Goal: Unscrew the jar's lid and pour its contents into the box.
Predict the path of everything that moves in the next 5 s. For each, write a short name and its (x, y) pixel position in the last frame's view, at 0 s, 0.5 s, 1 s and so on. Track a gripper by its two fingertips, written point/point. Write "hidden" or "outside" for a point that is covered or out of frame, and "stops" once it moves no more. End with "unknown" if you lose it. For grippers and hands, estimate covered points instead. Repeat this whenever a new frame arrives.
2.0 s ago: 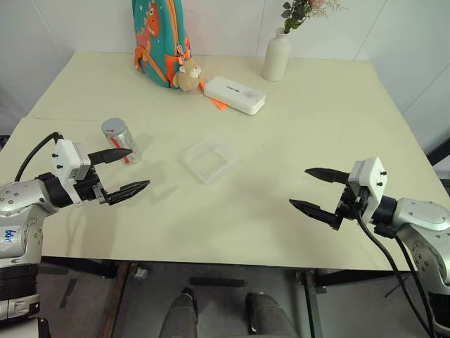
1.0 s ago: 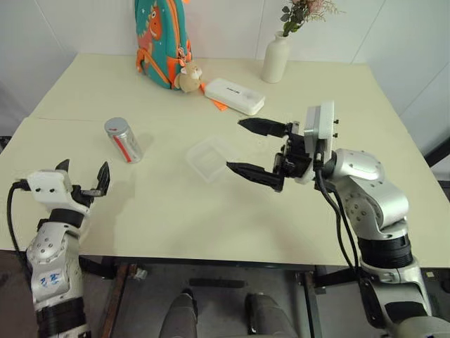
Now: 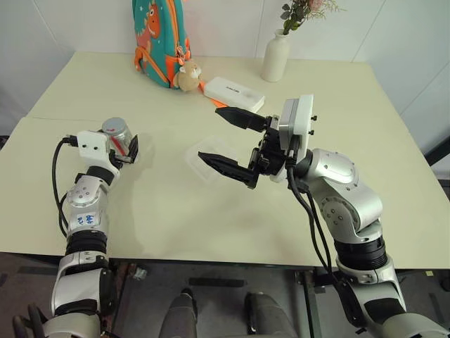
silver jar with red stripe: (123, 142) (123, 134) (142, 129) (178, 140) (208, 149) (214, 153) (216, 157) stops
round grey lid with red mark: (114, 127) (118, 118) (136, 112) (173, 123) (205, 130) (213, 133) (215, 135) stops
left gripper: (105, 130)/(137, 134) (111, 128)/(134, 131) (131, 122)/(152, 129) (168, 131)/(186, 144) (199, 138)/(214, 156) (210, 142)/(223, 160) (212, 146)/(225, 164) stops
right gripper: (214, 111)/(198, 153) (218, 117)/(201, 157) (217, 120)/(200, 157) (210, 113)/(191, 146) (202, 111)/(186, 135) (205, 117)/(196, 141) (204, 117)/(200, 144) (204, 109)/(199, 142) (211, 105)/(205, 140) (231, 104)/(224, 135) (252, 102)/(243, 131)

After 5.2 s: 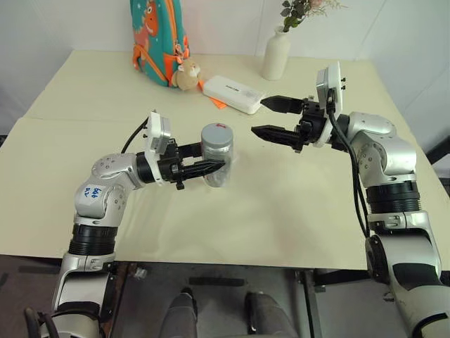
silver jar with red stripe: (217, 157) (218, 157) (219, 157) (220, 157) (220, 157) (220, 157) (220, 157) (219, 156) (212, 150) (205, 144) (185, 131)
round grey lid with red mark: (217, 135) (218, 135) (220, 135) (221, 135) (221, 135) (221, 135) (221, 123) (222, 91) (288, 140) (310, 177) (306, 181)
left gripper: (213, 146)/(226, 163) (214, 146)/(227, 163) (215, 147)/(228, 163) (216, 147)/(229, 163) (216, 147)/(229, 164) (216, 147)/(229, 164) (216, 147)/(229, 164) (215, 146)/(228, 163) (207, 141)/(221, 157) (199, 135)/(214, 150) (180, 123)/(194, 137)
right gripper: (260, 101)/(251, 129) (222, 106)/(212, 138) (198, 109)/(187, 144) (212, 110)/(203, 144) (220, 112)/(213, 146) (213, 113)/(208, 147) (211, 104)/(207, 132) (216, 77)/(212, 93) (287, 130)/(274, 142) (317, 151)/(297, 164) (299, 139)/(280, 163)

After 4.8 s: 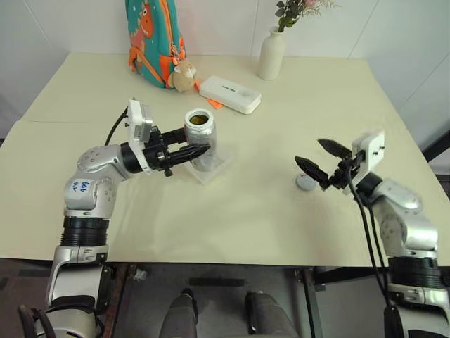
silver jar with red stripe: (202, 140) (160, 118) (161, 128) (176, 113) (192, 97) (163, 87) (112, 116) (83, 142) stops
left gripper: (196, 132)/(211, 146) (155, 109)/(169, 123) (158, 117)/(172, 132) (175, 106)/(188, 115) (193, 94)/(204, 99) (161, 84)/(169, 77) (101, 110)/(120, 112) (69, 136)/(89, 137) (69, 149)/(95, 155) (68, 162)/(100, 174) (96, 149)/(127, 173)
right gripper: (317, 139)/(295, 157) (271, 139)/(258, 172) (273, 141)/(258, 172) (275, 141)/(259, 170) (278, 141)/(259, 167) (279, 142)/(260, 166) (273, 144)/(257, 175) (268, 145)/(253, 177) (267, 149)/(253, 181) (266, 154)/(253, 186) (269, 156)/(257, 189)

